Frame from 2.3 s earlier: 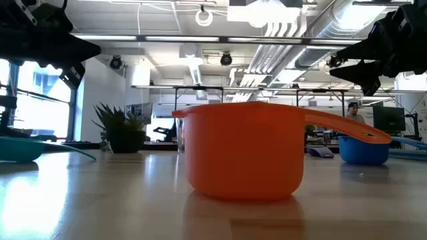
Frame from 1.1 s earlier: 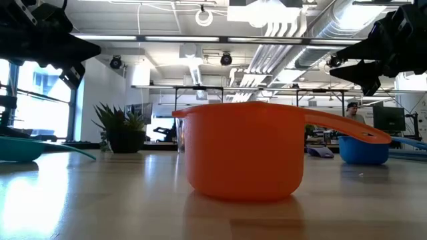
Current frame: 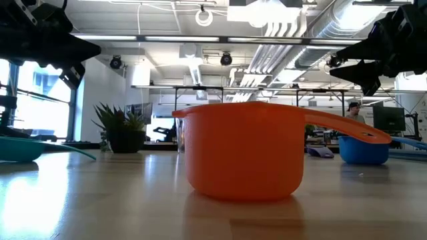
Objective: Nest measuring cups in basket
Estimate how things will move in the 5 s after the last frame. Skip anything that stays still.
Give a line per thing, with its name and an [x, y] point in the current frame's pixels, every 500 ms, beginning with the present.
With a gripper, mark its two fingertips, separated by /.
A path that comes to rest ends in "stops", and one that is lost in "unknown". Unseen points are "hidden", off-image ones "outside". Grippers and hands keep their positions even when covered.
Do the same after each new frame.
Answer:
robot's left gripper: [99, 50]/[99, 50] [101, 51]/[101, 51] [101, 51]/[101, 51] [102, 51]/[102, 51] [106, 40]/[106, 40] [110, 4]/[110, 4] outside outside [208, 38]/[209, 34] [207, 81]/[205, 80] [204, 113]/[200, 115]
robot's right gripper: [336, 57]/[329, 74] [336, 57]/[329, 74] [336, 57]/[329, 74] [334, 57]/[329, 75] [333, 57]/[329, 76] [329, 45]/[327, 66] [331, 31]/[327, 53] [339, 3]/[333, 26] [330, 3]/[327, 25] [318, 23]/[318, 43] [316, 29]/[316, 48]

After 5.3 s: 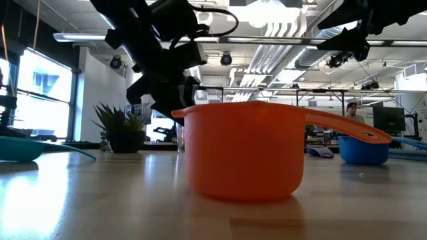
red measuring cup: hidden hidden hidden hidden hidden hidden hidden hidden [235, 79] [236, 47] [249, 27]
robot's left gripper: [202, 127]/[197, 130] [201, 131]/[195, 134] [203, 142]/[198, 145] [209, 133]/[209, 133] [208, 133]/[207, 134] [207, 136]/[203, 139] [204, 141]/[204, 141] [216, 121]/[216, 121] [233, 66]/[233, 66] [226, 17]/[226, 17] outside
robot's right gripper: [316, 29]/[316, 48] [317, 30]/[316, 49] [317, 30]/[317, 49] [317, 31]/[317, 50] [317, 31]/[317, 50] [316, 32]/[317, 51] [316, 32]/[317, 51] [315, 33]/[317, 51] [312, 37]/[317, 54] stops

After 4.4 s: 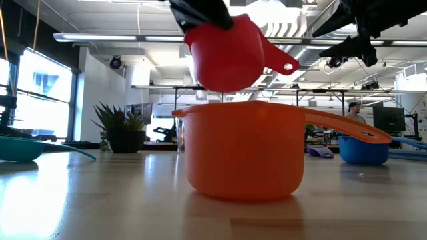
orange measuring cup: [254, 148] [254, 148] [254, 148] [247, 147] [244, 147] [240, 147] stops
red measuring cup: [233, 53] [249, 19] [247, 56] [245, 80] [241, 91] [238, 138] stops
robot's left gripper: [231, 27]/[231, 27] outside [245, 25]/[245, 25] [235, 50]/[234, 48] [230, 60]/[226, 55] [224, 73]/[217, 64] [212, 54]/[210, 47] [182, 56]/[180, 51] [179, 56]/[178, 52] [179, 63]/[180, 60] [180, 64]/[180, 61]
robot's right gripper: [311, 37]/[317, 56] [311, 37]/[318, 56] [309, 42]/[316, 60] [309, 42]/[316, 60] [309, 42]/[316, 60] [309, 42]/[316, 60] [309, 25]/[312, 49] [314, 22]/[316, 49] [317, 35]/[322, 51] [340, 88]/[346, 94] [346, 119]/[353, 119]

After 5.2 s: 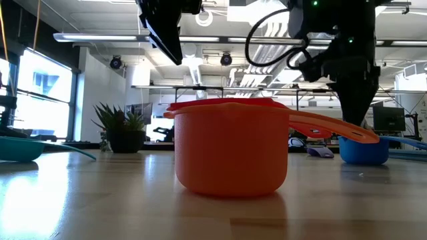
blue measuring cup: [368, 149] [368, 149] [368, 149] [366, 142] [330, 91] [291, 40] [261, 13] [243, 21] [242, 30] [241, 48] [241, 65]
robot's left gripper: [180, 64]/[180, 61] [180, 64]/[181, 61] [181, 64]/[181, 61] [177, 65]/[177, 62] [163, 69]/[163, 67] [160, 67]/[159, 63] [122, 54]/[119, 48] [90, 28]/[84, 20] [92, 28]/[88, 20] [98, 30]/[95, 22] [99, 30]/[96, 22]
robot's right gripper: [349, 129]/[355, 128] [349, 144]/[354, 141] [351, 147]/[353, 146] [355, 138]/[355, 138] [309, 80]/[309, 80] [291, 21]/[291, 21] outside outside [272, 2]/[271, 2] [274, 46]/[273, 46] [276, 60]/[274, 60]

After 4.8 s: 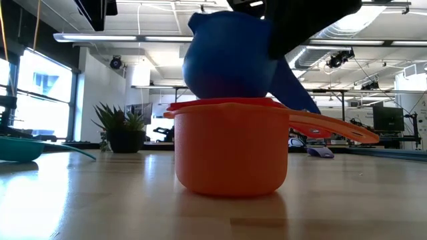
blue measuring cup: [240, 61] [239, 92] [236, 123] [236, 128] stops
robot's left gripper: [99, 30]/[96, 22] [99, 30]/[96, 22] [98, 30]/[96, 22] [94, 27]/[90, 19] [95, 27]/[90, 19] [96, 27]/[90, 19] [97, 28]/[92, 20] [112, 37]/[109, 30] [118, 40]/[116, 34] [117, 40]/[116, 34] [114, 39]/[114, 33]
robot's right gripper: [274, 57]/[272, 57] [279, 59]/[270, 60] [268, 61]/[256, 62] [303, 62]/[301, 69] outside outside outside outside outside outside [345, 69]/[345, 69]

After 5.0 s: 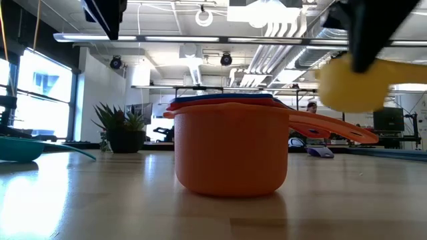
yellow measuring cup: [364, 81] [274, 40] [243, 30] [242, 45] [242, 68] [235, 113] [234, 121] [235, 120] [237, 120] [240, 119] [242, 118]
robot's left gripper: [114, 39]/[114, 33] [113, 39]/[115, 33] [118, 43]/[121, 37] [120, 43]/[122, 38] [120, 43]/[122, 38] [120, 43]/[122, 38] [119, 43]/[122, 37] [116, 41]/[118, 35] [116, 41]/[118, 35] [109, 37]/[109, 30] [78, 21]/[73, 12]
robot's right gripper: [354, 73]/[354, 73] [272, 19]/[272, 19] [258, 3]/[258, 3] [263, 35]/[263, 35] [269, 40]/[269, 40] [268, 34]/[256, 36] [264, 90]/[259, 91] [292, 133]/[288, 134] [321, 130]/[315, 133] [312, 121]/[306, 125] [297, 121]/[295, 125]

